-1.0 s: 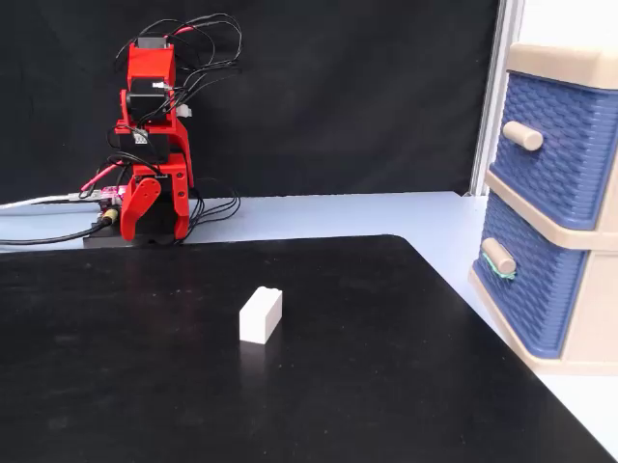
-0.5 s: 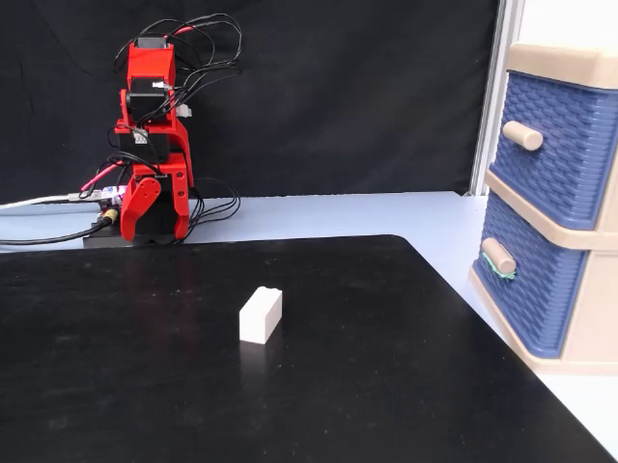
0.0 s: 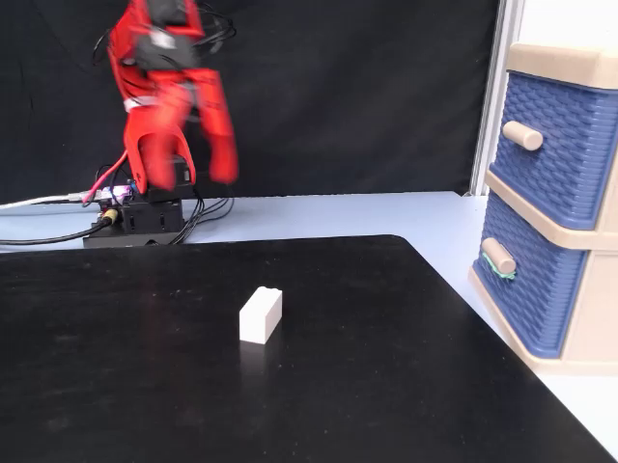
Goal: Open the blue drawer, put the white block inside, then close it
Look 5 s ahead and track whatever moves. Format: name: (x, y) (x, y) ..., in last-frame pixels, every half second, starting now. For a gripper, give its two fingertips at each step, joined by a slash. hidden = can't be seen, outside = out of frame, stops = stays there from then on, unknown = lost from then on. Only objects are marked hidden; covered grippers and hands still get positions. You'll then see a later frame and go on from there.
white block: (261, 314) (261, 314) (261, 314) (261, 314) (261, 314) (261, 314) (261, 314) (261, 314) (263, 298) (276, 214) hidden
blue drawer with green-banded handle: (587, 269) (587, 269) (587, 269) (587, 269) (542, 267) (499, 265) (486, 264) stops
red gripper: (165, 188)/(225, 182) (367, 255)/(402, 213) (451, 287)/(477, 236) (488, 285)/(505, 244) (438, 274)/(455, 245) (375, 268)/(396, 242) (319, 279)/(353, 259) (266, 297)/(316, 293) (227, 296)/(288, 301) (245, 212)/(294, 208) (268, 208)/(318, 203)

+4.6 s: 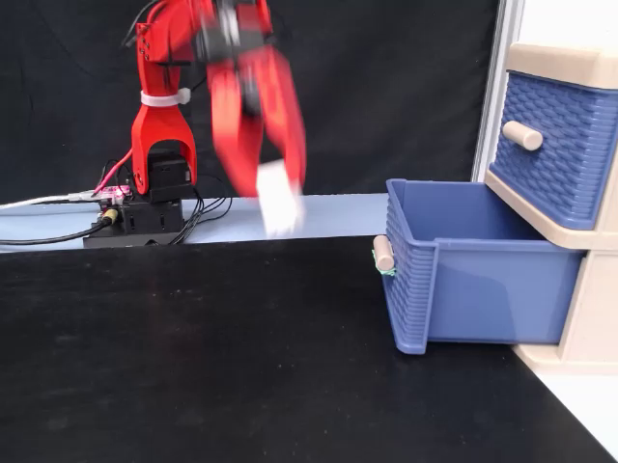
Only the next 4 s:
blue drawer with green-banded handle: (486, 264) (486, 264) (487, 264) (488, 264) (555, 268) (587, 269) stops
red gripper: (249, 196)/(295, 189) (273, 211)/(324, 206) (296, 227)/(353, 223) (320, 242)/(381, 240) (409, 267)/(469, 248) (335, 247)/(399, 229) (135, 199)/(207, 200) (127, 239)/(182, 240) (127, 238)/(181, 238)

